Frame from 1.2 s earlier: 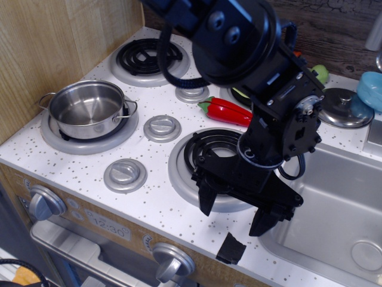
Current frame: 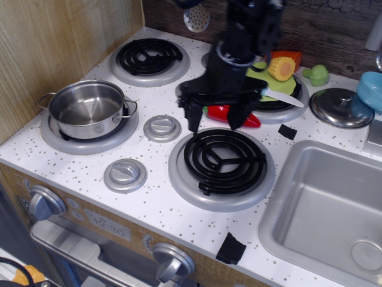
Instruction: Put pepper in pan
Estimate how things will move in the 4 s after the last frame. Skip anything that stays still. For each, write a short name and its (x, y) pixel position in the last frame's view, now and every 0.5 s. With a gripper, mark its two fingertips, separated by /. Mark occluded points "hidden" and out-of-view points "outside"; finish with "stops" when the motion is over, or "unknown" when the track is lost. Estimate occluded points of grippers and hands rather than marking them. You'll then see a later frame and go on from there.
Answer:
red toy pepper: (229, 112) (229, 112) (229, 113) (229, 115) (207, 105) (179, 91) (146, 87) (105, 97) (81, 103)
black robot gripper: (193, 132)/(235, 128) (200, 117)/(240, 110) (205, 112)/(242, 103) (207, 122)/(241, 111) (187, 110)/(218, 105) (161, 94)/(191, 94) (132, 83)/(162, 88) (95, 80)/(132, 88) (73, 78)/(113, 88)

